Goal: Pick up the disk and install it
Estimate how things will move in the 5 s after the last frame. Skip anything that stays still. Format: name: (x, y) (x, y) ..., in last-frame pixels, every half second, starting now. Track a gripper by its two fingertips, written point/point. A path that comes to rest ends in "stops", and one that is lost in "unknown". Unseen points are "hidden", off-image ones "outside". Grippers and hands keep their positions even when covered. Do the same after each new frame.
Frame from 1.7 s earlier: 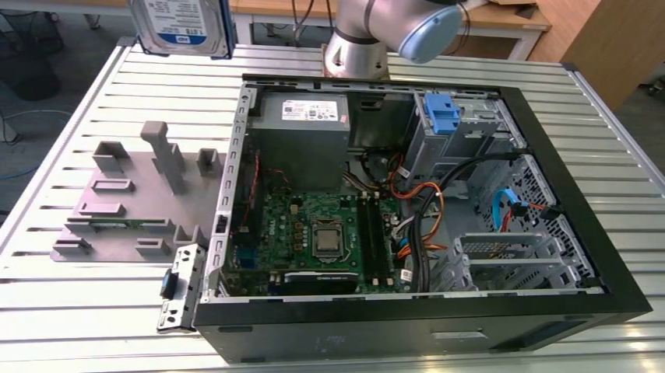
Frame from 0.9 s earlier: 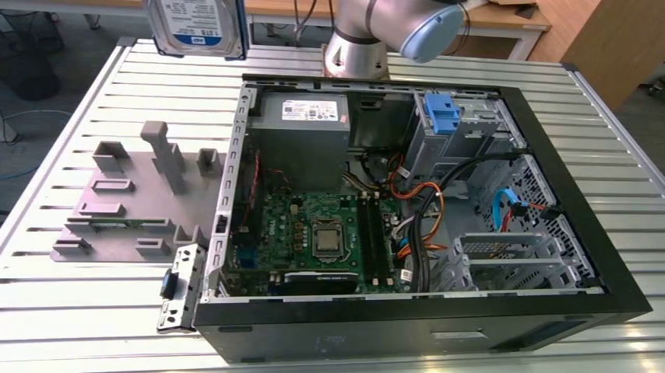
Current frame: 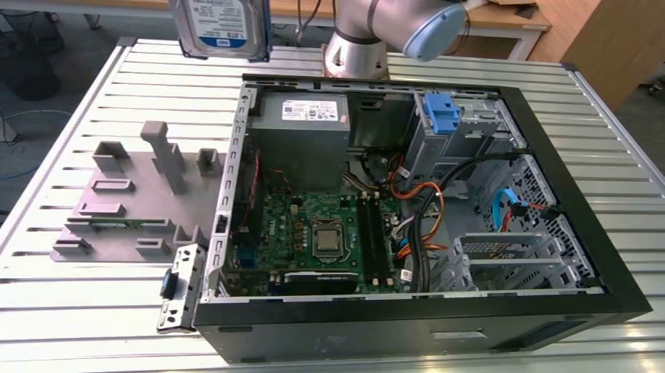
hard disk in blue caddy: (220, 4) (238, 5) (255, 7) (270, 7) (288, 8) (303, 9) (316, 10) (319, 10) stops

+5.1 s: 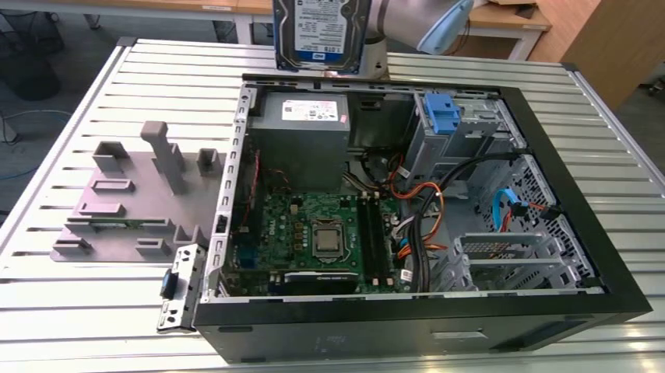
hard disk in blue caddy: (321, 13) (322, 16) (322, 18) (323, 22) (323, 25) (323, 28) (323, 30) (324, 31) stops

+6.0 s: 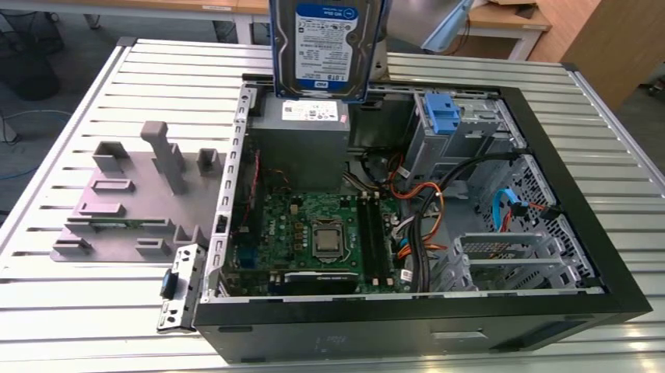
hard disk in blue caddy: (324, 38) (325, 41) (325, 43) (325, 46) (326, 49) (327, 55) (328, 63) (330, 71) (330, 77) (332, 84) (333, 91)
black robot gripper: outside outside (330, 4)/(330, 0) (330, 7)/(330, 1) (332, 11)/(332, 3) (333, 18)/(333, 9) (335, 27)/(335, 17) (336, 36)/(336, 25) (337, 42)/(337, 32) (338, 51)/(338, 41) (339, 60)/(339, 49)

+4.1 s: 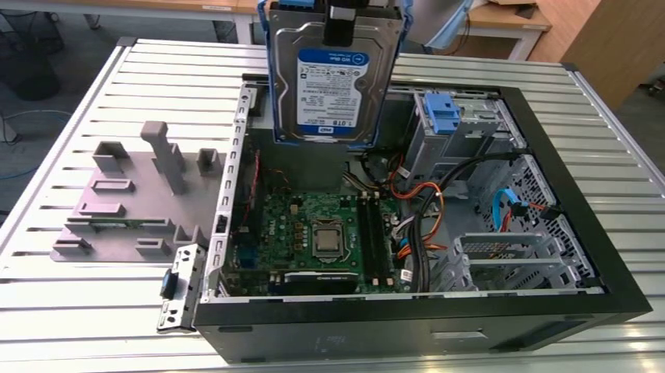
hard disk in blue caddy: (331, 79) (332, 85) (333, 93) (334, 102) (334, 107) (335, 112) (335, 118) (336, 123) (336, 125) (336, 127) (340, 129)
black robot gripper: (338, 46)/(338, 35) (339, 52)/(339, 42) (339, 62)/(339, 51) (340, 71)/(340, 59) (341, 77)/(341, 65) (341, 83)/(341, 71) (342, 89)/(342, 77) (343, 95)/(343, 82) (344, 98)/(344, 85) (345, 101)/(345, 88) (349, 103)/(349, 91)

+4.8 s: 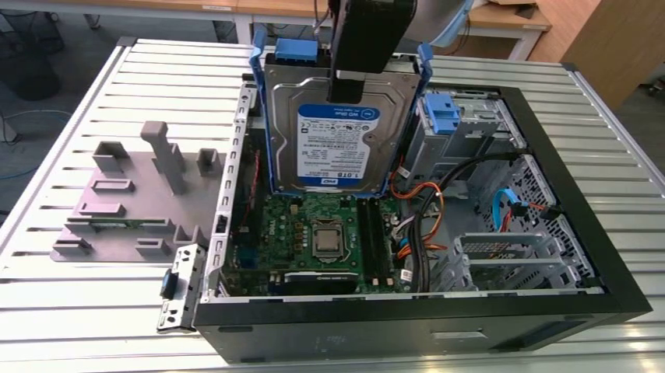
hard disk in blue caddy: (337, 128) (346, 130) (355, 131) (364, 132) (373, 133) (380, 134) (386, 134) (391, 134) (396, 135) (400, 136) (407, 136)
black robot gripper: (345, 103)/(345, 90) (355, 104)/(355, 92) (365, 105)/(365, 93) (375, 107)/(375, 94) (386, 108)/(385, 96) (393, 109)/(392, 97) (399, 110)/(397, 97) (405, 110)/(403, 98) (410, 111)/(408, 98) (416, 112)/(414, 99) (424, 112)/(422, 100)

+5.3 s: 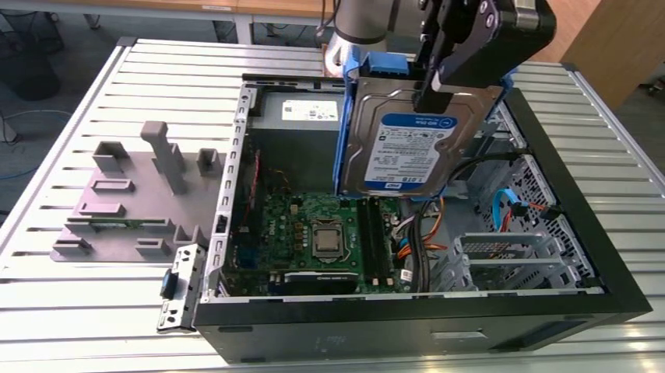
hard disk in blue caddy: (412, 136) (414, 136) (417, 137) (419, 137) (421, 137) (423, 137) (425, 137) stops
black robot gripper: (429, 113)/(427, 100) (432, 113)/(430, 100) (435, 113)/(433, 101) (437, 114)/(435, 101) (439, 114)/(437, 102) (441, 114)/(439, 102) (442, 114)/(440, 102) (444, 114)/(442, 102) stops

